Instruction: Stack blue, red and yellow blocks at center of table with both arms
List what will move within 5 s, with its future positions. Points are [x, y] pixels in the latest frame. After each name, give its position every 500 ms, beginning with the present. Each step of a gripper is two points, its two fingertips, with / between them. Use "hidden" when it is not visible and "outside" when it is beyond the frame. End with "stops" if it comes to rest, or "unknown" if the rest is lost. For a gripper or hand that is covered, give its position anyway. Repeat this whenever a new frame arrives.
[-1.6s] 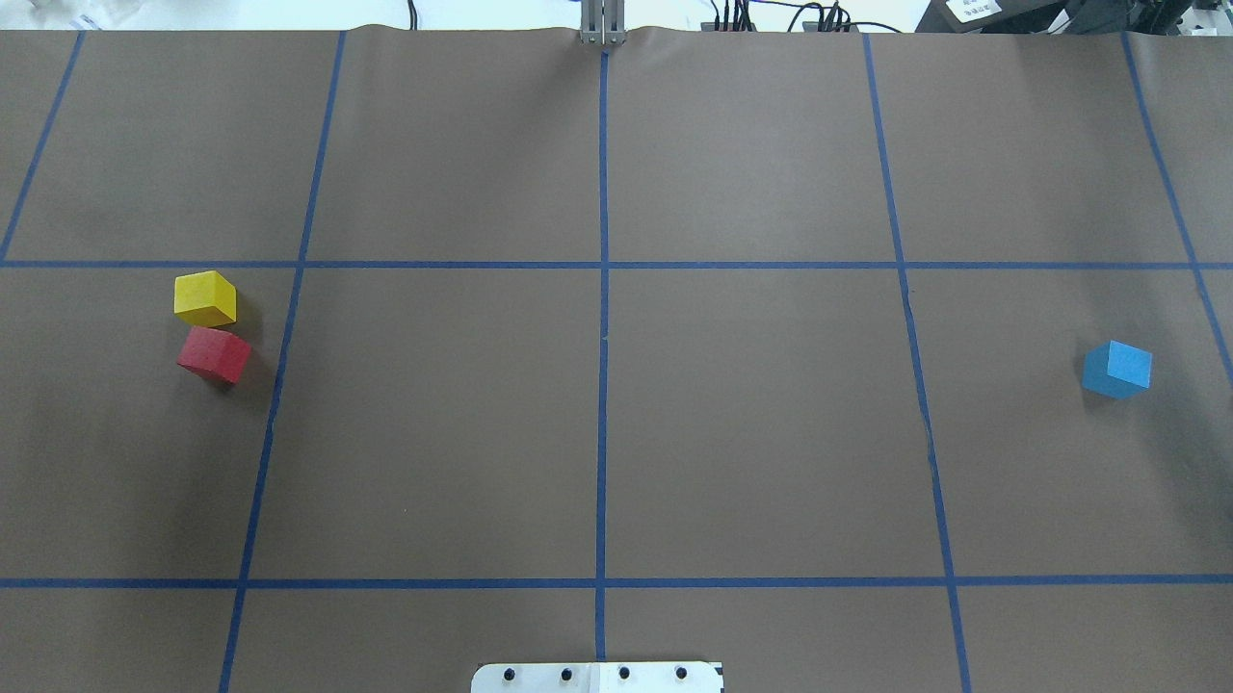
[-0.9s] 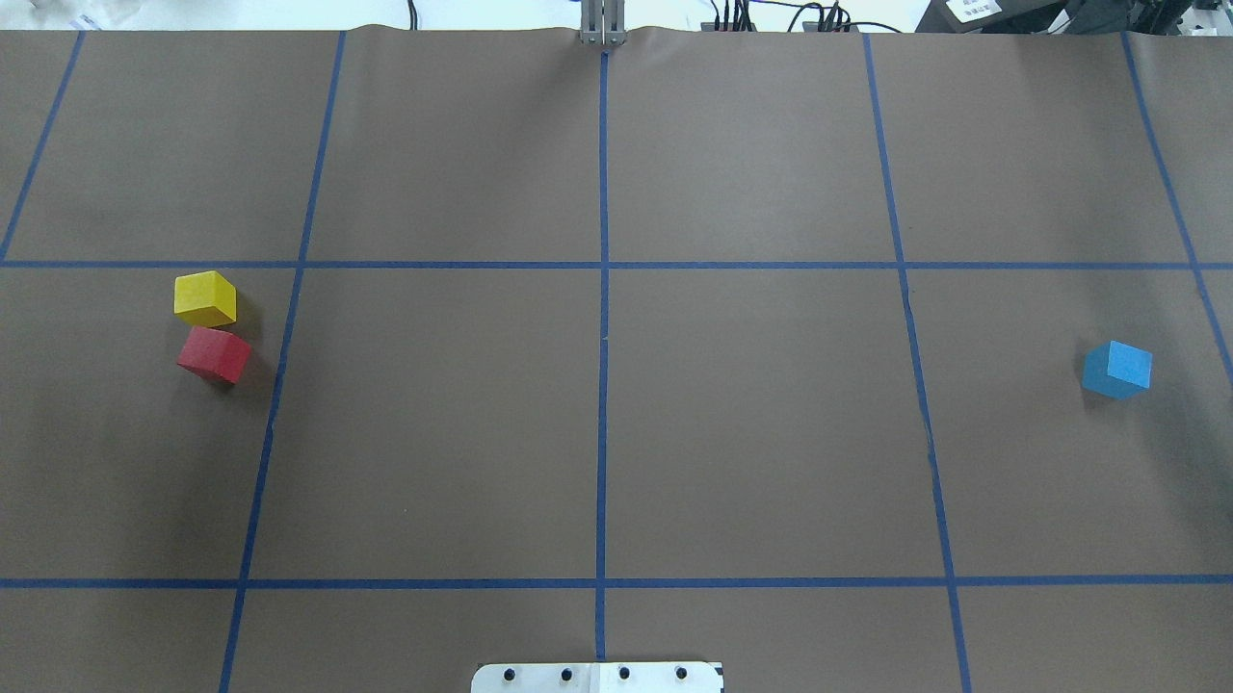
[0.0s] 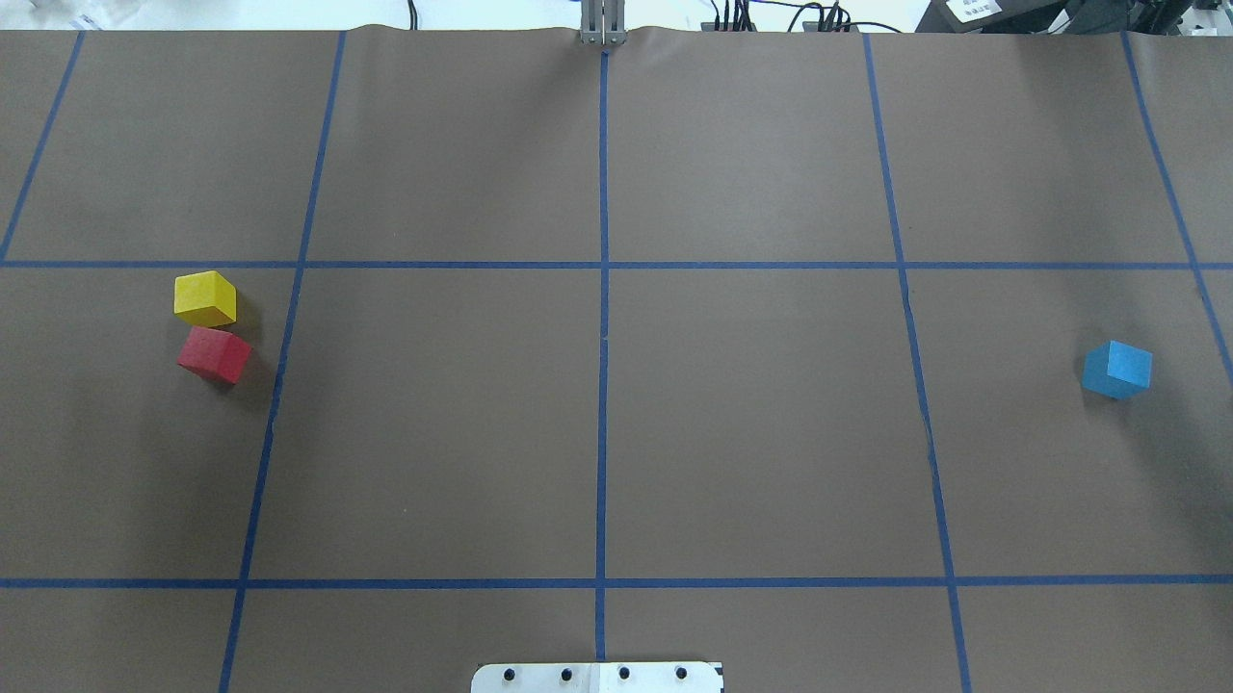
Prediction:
blue block: [1117, 370] [1117, 370] [1117, 370] [1117, 370] [1117, 370] [1117, 370] [1117, 370] [1117, 370] [1116, 367] [1112, 362] [1113, 280]
robot's right gripper: outside [1145, 236]/[1210, 222] [1095, 288]/[1152, 273] [1112, 311]/[1166, 289] [1107, 341]/[1144, 299] [1102, 370]/[1128, 321] [1116, 384]/[1139, 332] [1120, 387]/[1143, 336] [1113, 394]/[1135, 345] [1109, 380]/[1122, 353] [1113, 297]/[1134, 274]

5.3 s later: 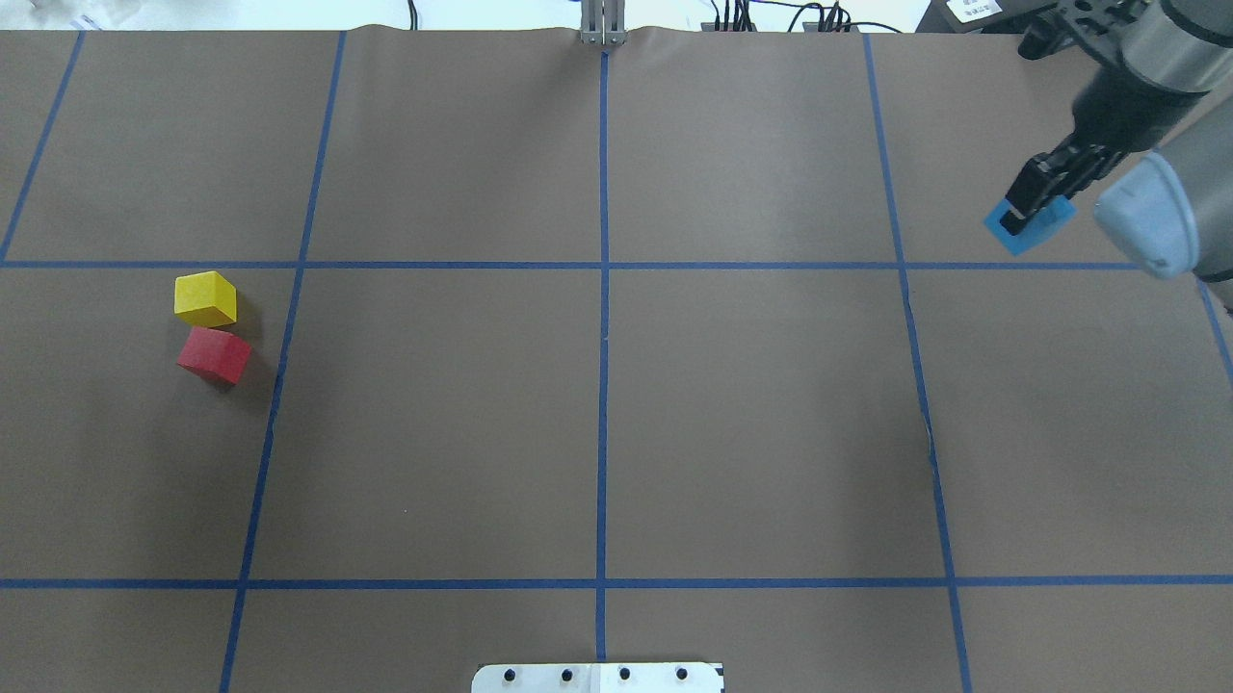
blue block: [1031, 218] [778, 264] [689, 289] [616, 311] [611, 323] stops
robot's left gripper: outside outside outside outside outside outside outside outside/[8, 204] [78, 305]/[161, 306] [121, 369]/[199, 373] [139, 377]/[215, 381]
robot's right gripper: [1015, 231]/[1047, 214] [758, 267]/[804, 266] [628, 301]/[670, 306] [598, 312]/[638, 314] [594, 325]/[632, 327] [580, 323]/[634, 325] [571, 285]/[642, 291] [677, 205]/[752, 210] [855, 186]/[928, 179] [903, 188]/[975, 177] [907, 189]/[979, 179]

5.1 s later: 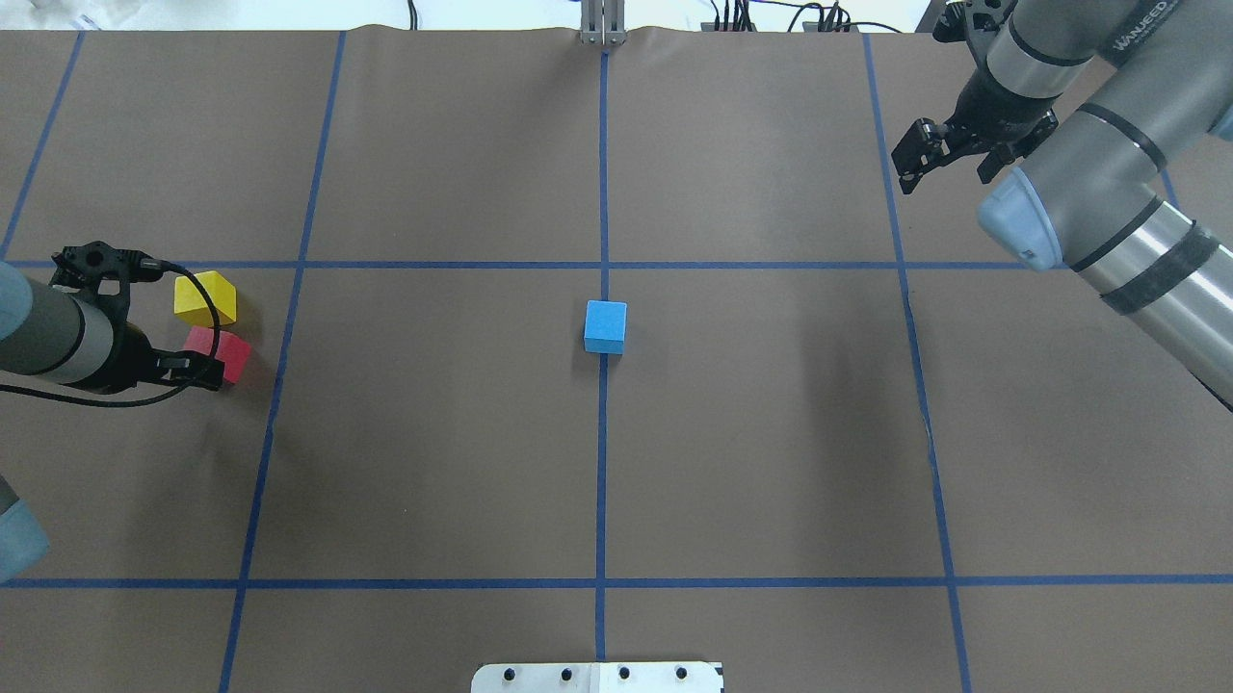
red block: [214, 354] [214, 354] [217, 354] [218, 355] [219, 356] [218, 354] [212, 339] [229, 290] [350, 251] [550, 266] [593, 289]
robot's left gripper: [142, 377]/[217, 382] [168, 378]/[241, 383] [177, 375]/[250, 381] [183, 371]/[254, 381] [198, 362]/[265, 372] [196, 356]/[257, 366] [195, 344]/[236, 349] [198, 300]/[244, 301] [330, 255]/[381, 254] [531, 268]/[576, 266] [574, 293]/[618, 293]
robot's right gripper: [907, 190]/[979, 179] [907, 190]/[980, 179] [907, 190]/[979, 179] [906, 190]/[978, 180] [907, 190]/[979, 180] [906, 190]/[978, 179] [905, 189]/[977, 179] [912, 185]/[984, 175] [975, 168]/[1048, 156] [1107, 165]/[1185, 154] [1194, 159]/outside

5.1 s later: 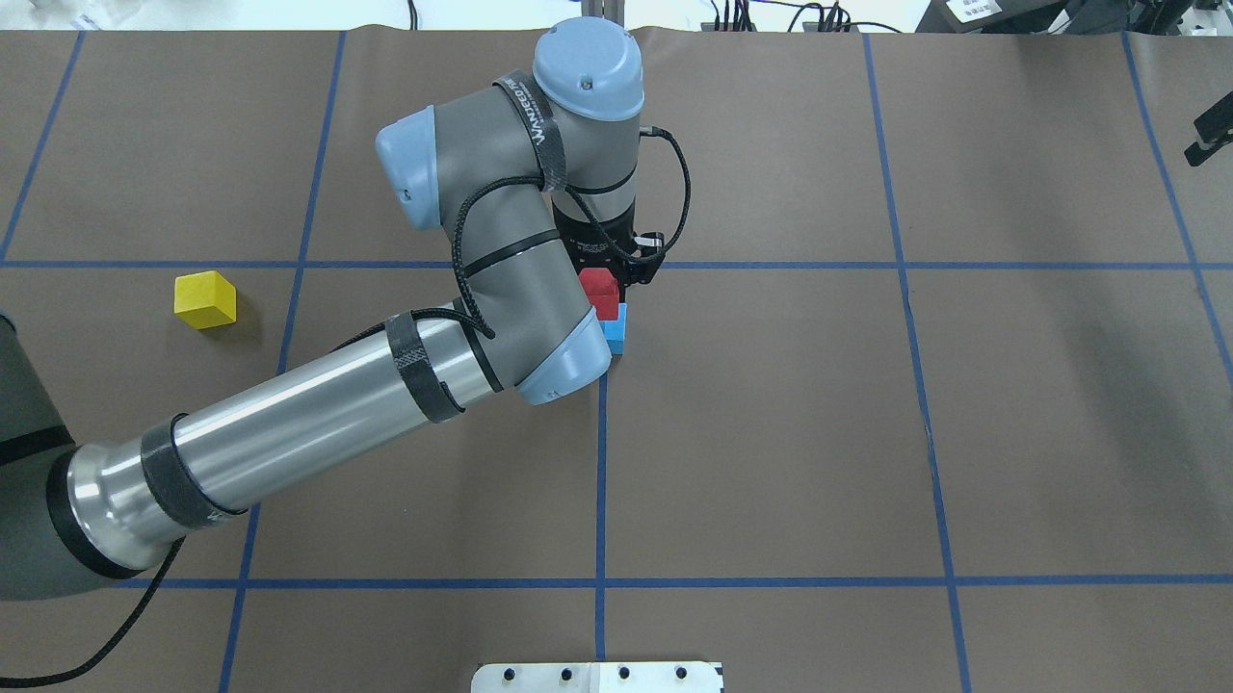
robot's left gripper: [576, 297]/[619, 297] [582, 304]/[624, 306] [584, 305]/[626, 307] [585, 309]/[626, 311] [584, 310]/[626, 312] [577, 309]/[632, 311] [567, 282]/[642, 284] [417, 221]/[500, 229] [120, 177]/[203, 190] [127, 213]/[201, 207] [167, 248]/[239, 244]

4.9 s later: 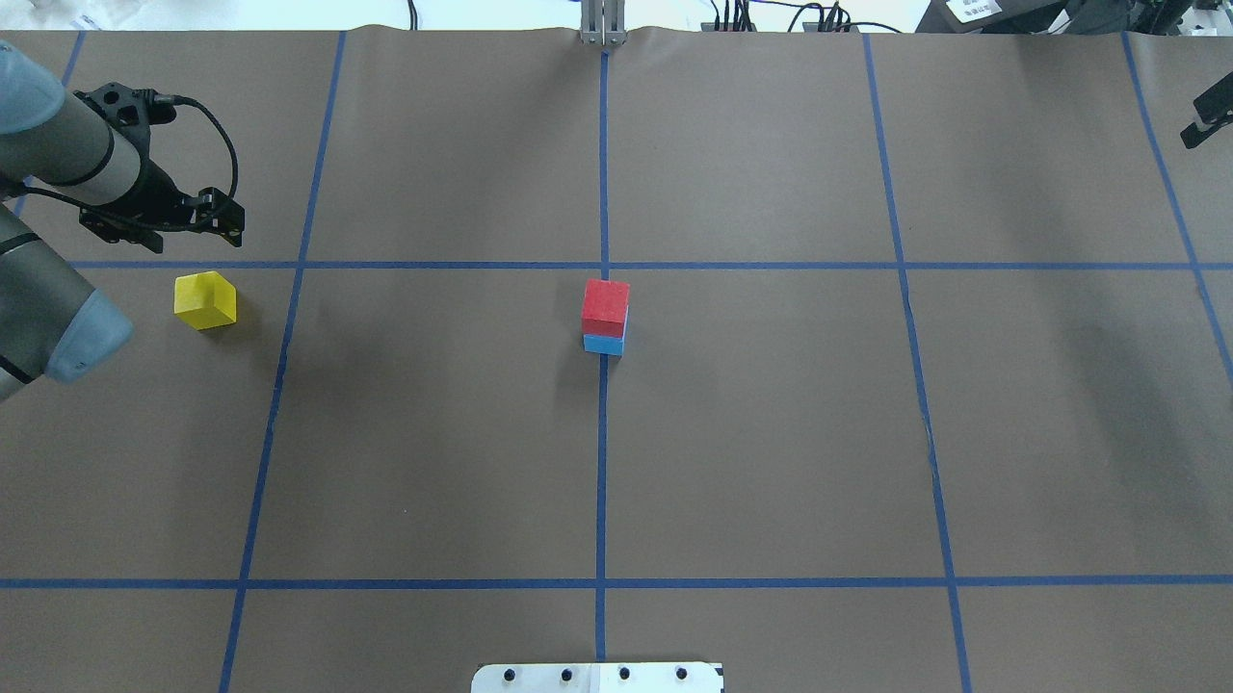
yellow block: [204, 298] [204, 298] [204, 298] [204, 298] [204, 298] [199, 296] [182, 282] [211, 241] [367, 230] [504, 246] [577, 271]
robot's left gripper: [167, 246]/[239, 242] [155, 260]/[227, 260] [158, 268]/[231, 268] [164, 287]/[236, 288] [165, 299]/[236, 300] [187, 300]/[228, 301] [154, 284]/[201, 289] [172, 236]/[229, 244] [366, 229]/[422, 233] [538, 264]/[588, 265] [568, 276]/[615, 279]

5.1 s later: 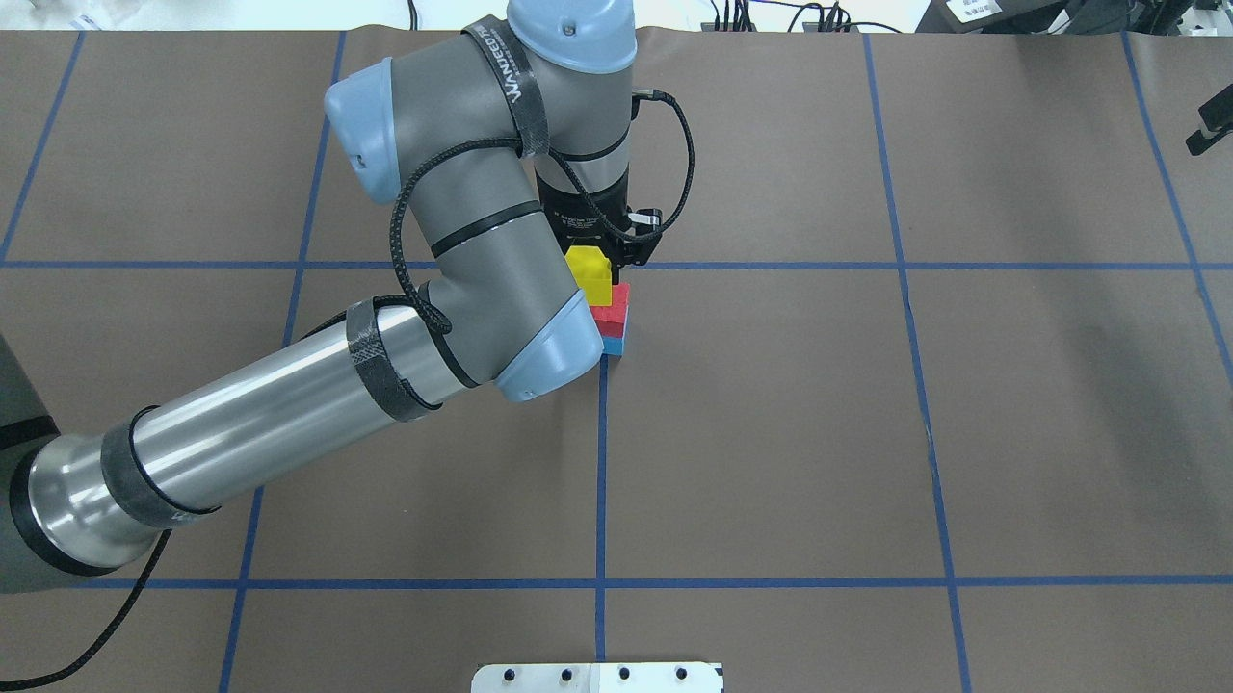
robot's left gripper: [571, 277]/[617, 279] [588, 284]/[633, 287] [585, 288]/[630, 291] [585, 288]/[629, 291] [584, 289]/[628, 292] [580, 288]/[632, 291] [570, 277]/[648, 282] [449, 253]/[537, 263] [74, 196]/[162, 225] outside outside
robot's right gripper: [1197, 148]/outside [1197, 148]/outside [1196, 147]/outside [1196, 147]/outside [1196, 147]/outside [1196, 147]/outside [1197, 147]/outside [1198, 143]/outside [1219, 147]/outside outside outside

